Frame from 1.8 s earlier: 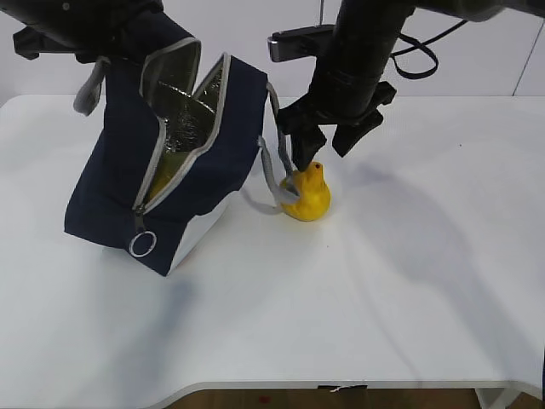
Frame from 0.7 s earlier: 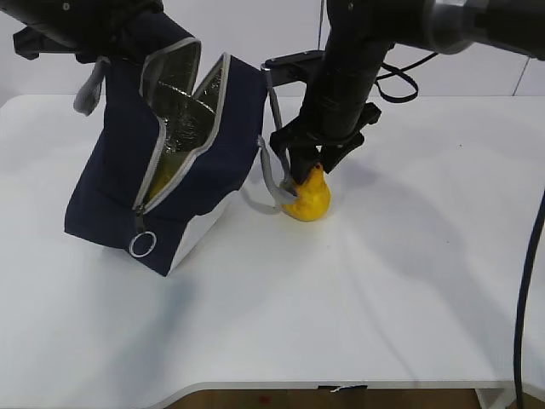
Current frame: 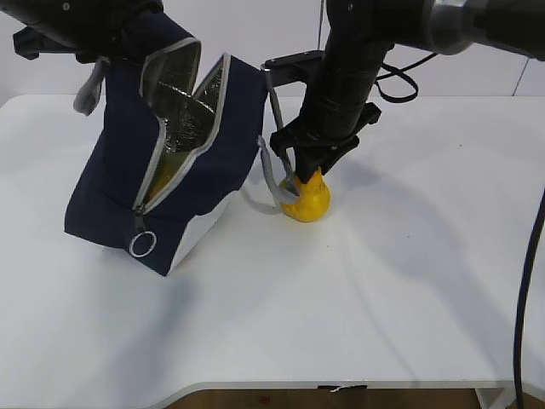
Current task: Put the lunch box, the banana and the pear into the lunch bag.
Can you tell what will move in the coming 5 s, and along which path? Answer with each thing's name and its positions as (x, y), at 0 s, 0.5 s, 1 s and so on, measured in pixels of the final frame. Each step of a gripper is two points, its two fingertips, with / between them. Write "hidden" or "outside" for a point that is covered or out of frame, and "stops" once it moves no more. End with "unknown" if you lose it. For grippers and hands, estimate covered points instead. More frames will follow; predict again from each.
yellow pear: (307, 195) (307, 195) (307, 196) (307, 196) (307, 196) (307, 196) (310, 185) (317, 148) (309, 111) (265, 99) (221, 88)
robot's right gripper: (308, 174)/(324, 167) (309, 174)/(325, 167) (310, 175)/(326, 168) (312, 176)/(328, 170) (312, 175)/(327, 169) (311, 175)/(327, 168) (315, 170)/(330, 163) (320, 130)/(336, 123) (335, 68)/(353, 60) outside (245, 1)/(265, 2)

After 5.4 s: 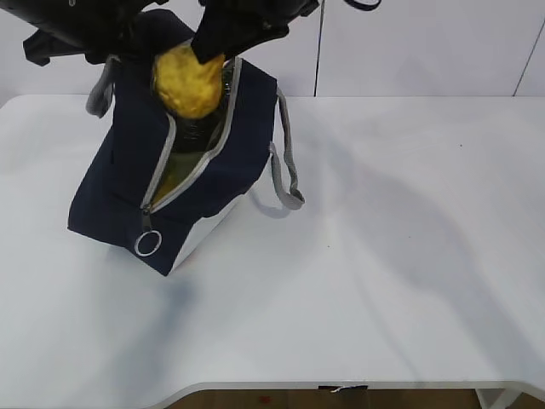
yellow pear: (189, 80) (209, 145) (211, 163) (206, 161) (204, 160) (204, 159) (190, 139) (212, 120) (263, 134) (310, 152) (323, 152)
navy lunch bag: (172, 153) (173, 153) (166, 153) (158, 154) (156, 154) (154, 154) (158, 131) (190, 117) (246, 135) (296, 157) (310, 159)
yellow banana: (161, 156) (161, 155) (155, 151) (151, 147) (150, 147) (149, 147) (154, 138) (184, 125) (235, 137) (281, 153) (298, 157)
robot's left gripper: (147, 55)/(147, 55) (148, 54)/(148, 54) (126, 56)/(126, 56) (113, 59)/(113, 59) (112, 59)/(112, 59) (111, 60)/(111, 60) (116, 51)/(116, 51) (133, 42)/(134, 42) (186, 43)/(186, 43) (252, 74)/(252, 74) (279, 73)/(279, 73)
robot's right gripper: (210, 50)/(228, 50) (195, 62)/(232, 60) (258, 50)/(293, 52) (242, 78)/(271, 84) (248, 98)/(277, 106) (244, 114)/(254, 117) (245, 95)/(245, 95) (272, 53)/(272, 53) (325, 72)/(325, 72) (380, 89)/(381, 88) (393, 89)/(393, 89)

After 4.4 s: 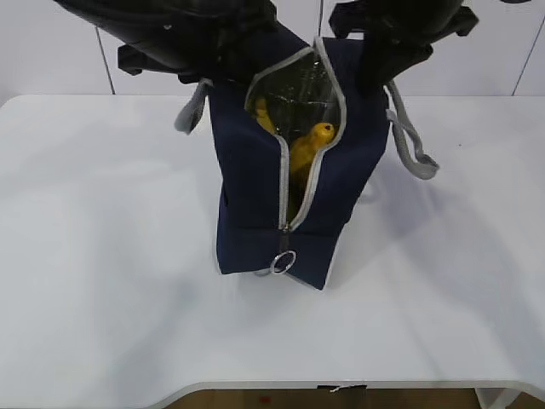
yellow pear: (307, 152) (320, 152) (333, 152) (331, 153) (329, 156) hidden hidden hidden hidden hidden hidden
navy lunch bag: (293, 156) (307, 159) (322, 162) (322, 164) (314, 172) stops
yellow banana: (278, 152) (294, 156) (311, 160) (310, 163) (307, 168) stops
robot's left gripper: (243, 71)/(243, 71) (277, 75)/(277, 75) (287, 75)/(287, 75) (292, 77)/(293, 76) (274, 82)/(307, 67) (248, 40)/(288, 27) (159, 42)/(202, 39) (146, 77)/(182, 81) (145, 110)/(180, 114) (153, 149)/(185, 162) (87, 209)/(114, 228)
robot's right gripper: (366, 85)/(367, 85) (395, 89)/(395, 89) (384, 88)/(384, 88) (375, 90)/(380, 90) (357, 90)/(390, 90) (366, 45)/(401, 45) outside (450, 67)/(492, 70) (508, 185)/outside (483, 268)/(516, 248) (449, 279)/(478, 254)

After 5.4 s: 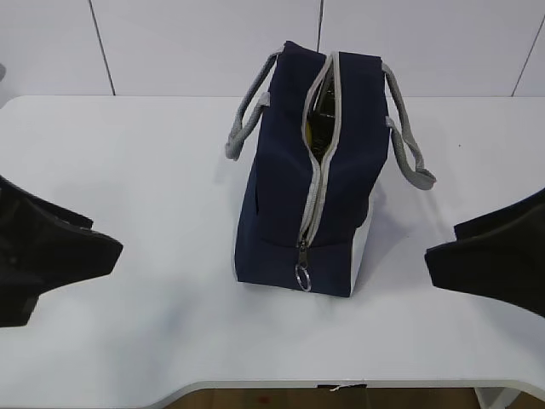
navy lunch bag: (310, 172) (310, 172) (310, 172) (310, 172) (309, 172) (308, 173) (307, 173) (310, 172) (323, 166) (319, 169) (314, 169)
robot's left gripper: (86, 232)/(111, 252) (92, 209)/(118, 229) (94, 201)/(120, 221) (93, 198)/(119, 219) (93, 197)/(118, 218) (93, 198)/(118, 218) (89, 199)/(115, 220) (88, 199)/(113, 221) (88, 201)/(113, 222) (88, 200)/(114, 222) (90, 196)/(116, 217)
robot's right gripper: (426, 269)/(453, 244) (373, 295)/(396, 268) (347, 300)/(368, 274) (307, 307)/(333, 280) (294, 303)/(319, 278) (285, 285)/(300, 272) (292, 279)/(293, 279) (298, 287)/(298, 287) (310, 282)/(311, 281) (318, 288)/(319, 288) (313, 281)/(313, 281)

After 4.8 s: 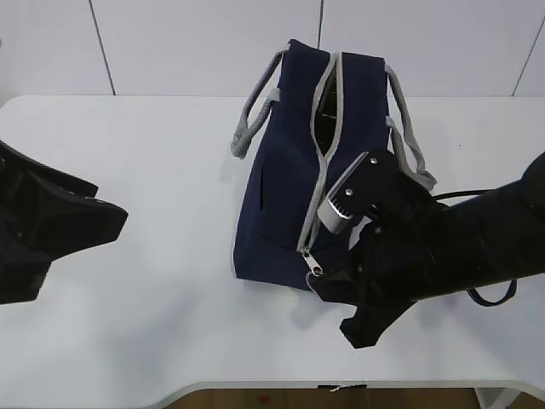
navy lunch bag: (313, 170) (315, 169) (318, 168) (312, 168) (307, 169) (306, 169) (306, 167) (305, 165) (305, 162) (304, 157) (304, 147)
robot's left gripper: (90, 196)/(116, 218) (90, 196)/(116, 217) (90, 196)/(116, 217) (92, 197)/(117, 218) (92, 197)/(118, 219) (92, 197)/(118, 218) (92, 197)/(118, 218) (93, 198)/(119, 219) (112, 182)/(138, 202) (196, 145)/(222, 164) (185, 96)/(212, 109)
robot's right gripper: (318, 289)/(318, 288) (293, 257)/(294, 256) (299, 280)/(299, 280) (296, 274)/(297, 273) (276, 261)/(276, 261) (282, 256)/(283, 256) (320, 196)/(321, 196) (318, 174)/(318, 174) (311, 112)/(312, 112) (320, 79)/(320, 79) (319, 51)/(320, 51)

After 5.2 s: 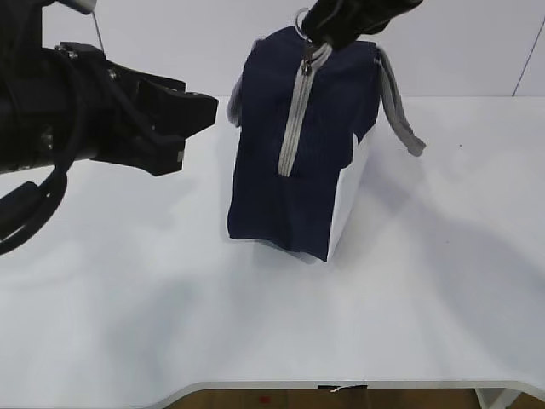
navy lunch bag: (304, 141) (299, 133) (302, 149) (302, 153) (301, 155) (302, 157) (302, 157) (301, 157) (300, 158) (298, 161) (298, 163)
robot's left gripper: (185, 93)/(212, 107) (186, 87)/(214, 101) (195, 82)/(229, 98) (218, 96)/(252, 109) (227, 93)/(256, 100) (232, 106)/(259, 111) (245, 109)/(269, 111) (259, 116)/(259, 116) (262, 120)/(262, 120) (261, 129)/(261, 129) (262, 139)/(262, 139)
robot's right gripper: (316, 32)/(317, 31) outside (318, 26)/(318, 25) (319, 34)/(319, 34) (319, 39)/(320, 39) (319, 43)/(319, 43) (318, 43)/(318, 43) (317, 45)/(317, 45) (309, 32)/(310, 32) (304, 25)/(305, 24) (325, 19)/(325, 19)

